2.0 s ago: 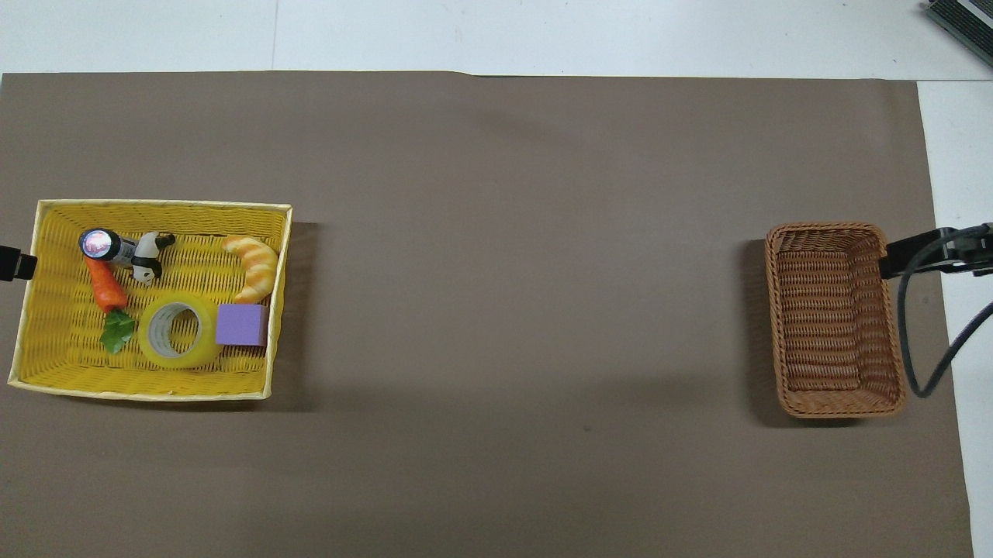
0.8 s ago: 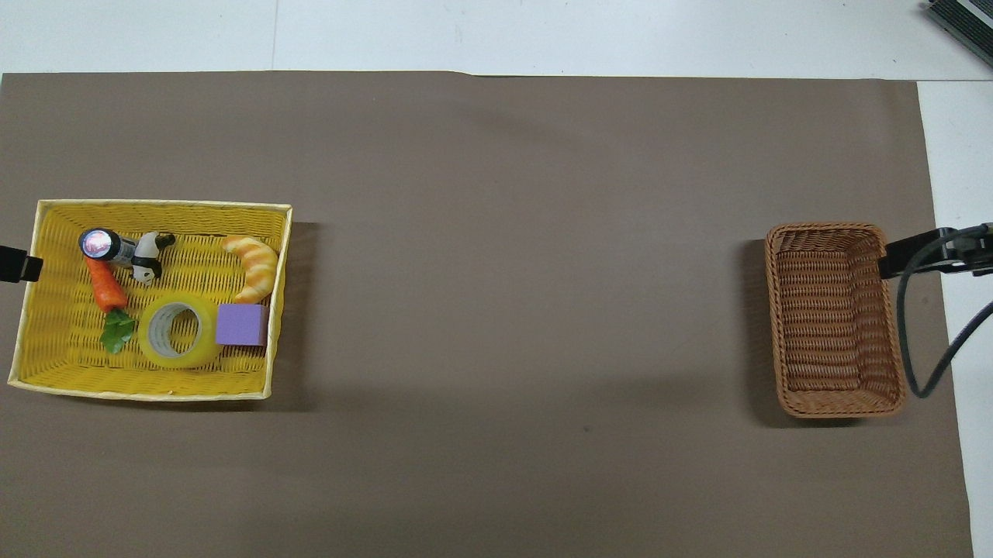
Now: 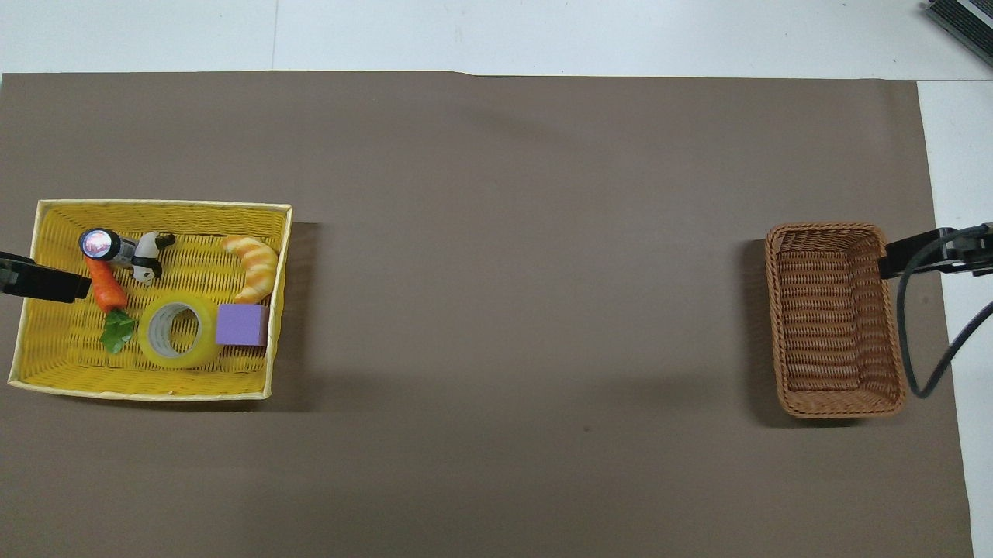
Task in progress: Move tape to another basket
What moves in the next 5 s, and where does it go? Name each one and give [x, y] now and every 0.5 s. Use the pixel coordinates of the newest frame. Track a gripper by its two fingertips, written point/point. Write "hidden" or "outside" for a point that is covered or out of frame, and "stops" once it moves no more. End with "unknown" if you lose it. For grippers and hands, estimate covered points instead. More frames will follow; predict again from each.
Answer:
yellow tape roll: [180, 330] [180, 330] [180, 330] [180, 330] [180, 330] [181, 329] [174, 313] [240, 298] [376, 299] [455, 300] [504, 297]
robot's left gripper: [78, 285]/outside [106, 297]/[36, 272] [121, 309]/[61, 281] [144, 307]/[94, 277] [167, 317]/[132, 290] [166, 312]/[154, 303] [156, 297]/[146, 289] [216, 284]/[204, 278] [351, 291]/[338, 289] [438, 296]/[424, 298] [479, 298]/[465, 300]
robot's right gripper: [975, 265]/[887, 267] [974, 265]/[887, 267] [974, 264]/[887, 267] [969, 264]/[882, 268] [962, 263]/[875, 268] [921, 264]/[843, 267] [880, 276]/[809, 279] [811, 283]/[745, 289] [718, 294]/[658, 296] [634, 298]/[582, 292] [605, 295]/[559, 281]

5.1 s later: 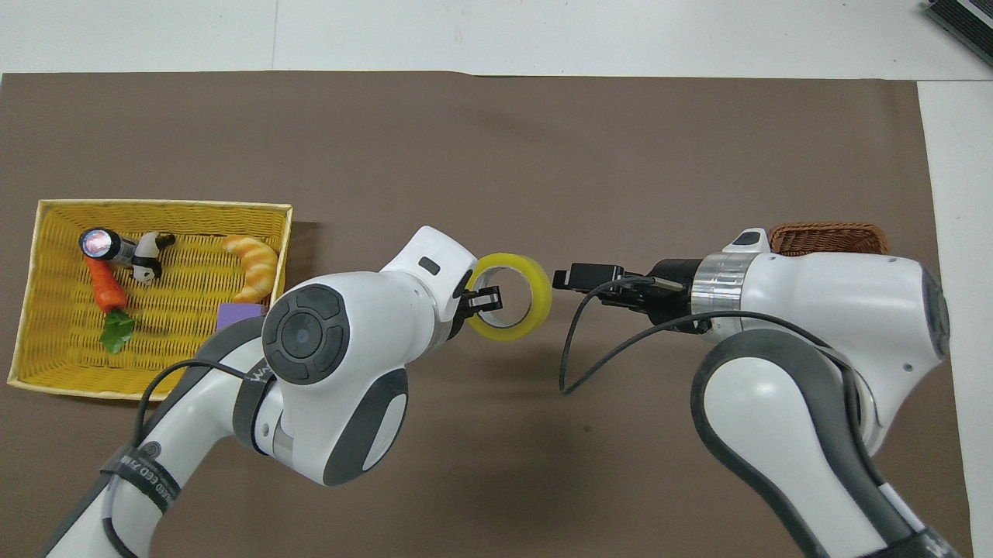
yellow tape roll: [507, 296] [536, 296] [547, 290] [549, 285] [547, 274] [547, 268] [560, 266] [634, 265] [750, 278] [826, 306] [845, 335]
robot's left gripper: [481, 298]/[468, 300] [511, 298]/[497, 301] [520, 292]/[506, 296] [521, 288]/[507, 292] [534, 278]/[498, 288] [537, 271]/[491, 283] [451, 237]/[393, 247] [304, 234]/[235, 230] [159, 234]/[76, 221] [41, 242]/outside [20, 263]/outside
robot's right gripper: [603, 295]/[558, 280] [587, 285]/[541, 270] [572, 274]/[536, 261] [571, 270]/[538, 256] [565, 271]/[538, 258] [562, 271]/[538, 259] [568, 269]/[544, 257] [654, 263]/[624, 257] [765, 273]/[731, 269] [850, 301]/[818, 293] [869, 335]/[840, 326]

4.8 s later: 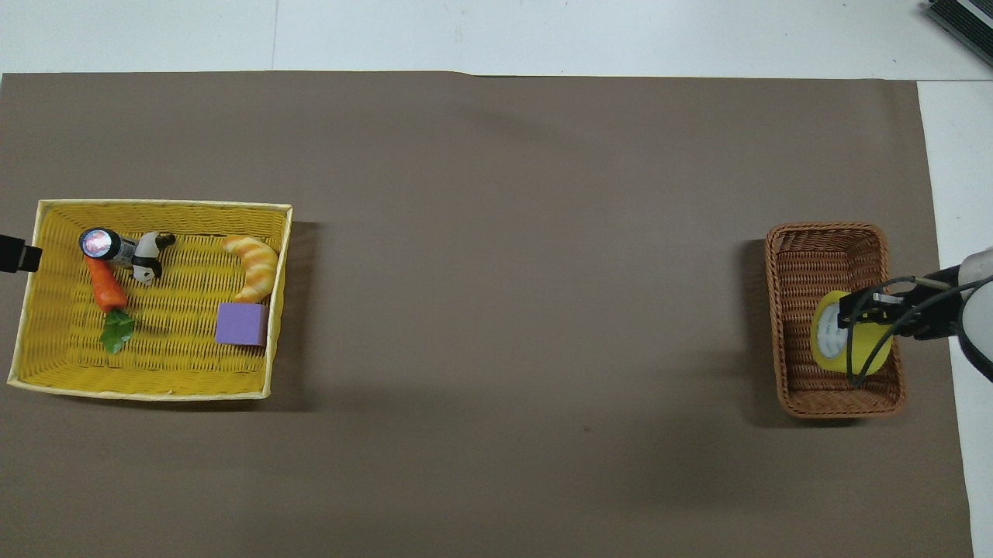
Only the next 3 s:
yellow tape roll: [852, 332] [837, 338] [832, 350] stops
robot's right gripper: [868, 328]/[838, 320] [861, 334]/[829, 325] [912, 277]/[854, 264] [925, 215]/[849, 219] [919, 219]/[836, 225] [939, 232]/[852, 236] [938, 235]/[852, 239]

